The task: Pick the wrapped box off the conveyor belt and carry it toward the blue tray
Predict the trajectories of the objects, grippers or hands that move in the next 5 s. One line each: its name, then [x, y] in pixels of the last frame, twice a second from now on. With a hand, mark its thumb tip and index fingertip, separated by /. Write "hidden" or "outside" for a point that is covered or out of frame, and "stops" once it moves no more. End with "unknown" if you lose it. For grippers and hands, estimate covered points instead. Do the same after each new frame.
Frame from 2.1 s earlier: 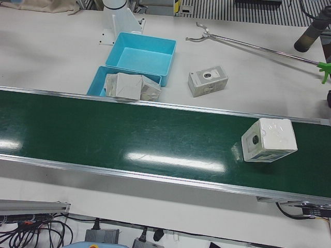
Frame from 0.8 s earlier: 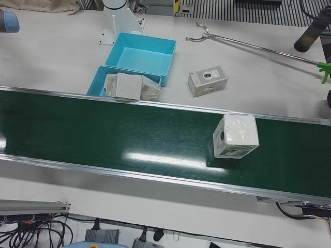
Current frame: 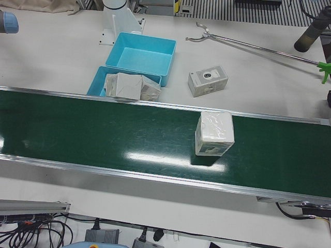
tall white plastic-wrapped box: [214, 134] [201, 132] [189, 131] [175, 129] [162, 128] [149, 127] [136, 125] [125, 124] [113, 123] [101, 121] [90, 120]

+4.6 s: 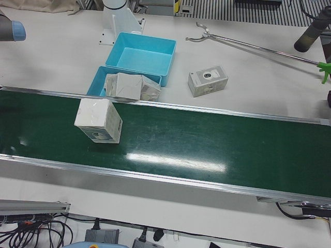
tall white plastic-wrapped box: [99, 121] [88, 120] [77, 118] [66, 117] [55, 116] [44, 114] [33, 113] [25, 111] [19, 109] [13, 106] [43, 94]
five-fingered robot hand: outside outside outside outside [10, 84]/[0, 127] [12, 85]/[0, 127] [14, 86]/[0, 127] [14, 87]/[0, 124] [12, 87]/[1, 119] [10, 88]/[2, 114] [36, 79]/[36, 100]

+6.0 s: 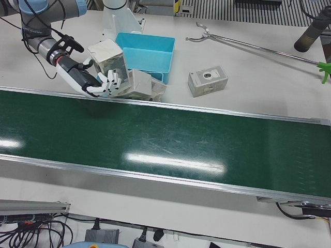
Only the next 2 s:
tall white plastic-wrapped box: [110, 67] [119, 68] [129, 70] [125, 73] [119, 76]
small blue plastic tray: [129, 88] [132, 88] [135, 88] stops
white cardboard box: [134, 86] [138, 87] [143, 88] [139, 89] [133, 89]
five-fingered robot hand: [96, 60]/[111, 71] [105, 57]/[121, 75] [114, 53]/[131, 79] [113, 41]/[131, 75] [110, 26]/[129, 69]

